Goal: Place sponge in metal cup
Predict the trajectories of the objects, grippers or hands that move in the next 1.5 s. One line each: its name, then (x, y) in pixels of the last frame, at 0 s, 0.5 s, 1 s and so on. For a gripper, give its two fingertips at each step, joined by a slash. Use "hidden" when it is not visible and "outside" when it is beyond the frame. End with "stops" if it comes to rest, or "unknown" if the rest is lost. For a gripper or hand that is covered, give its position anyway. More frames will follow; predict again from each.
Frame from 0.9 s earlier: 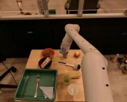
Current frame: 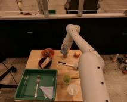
robot's right gripper: (64, 52)/(63, 51) (65, 53)/(62, 51) (68, 55)/(61, 49) (69, 55)/(60, 48)

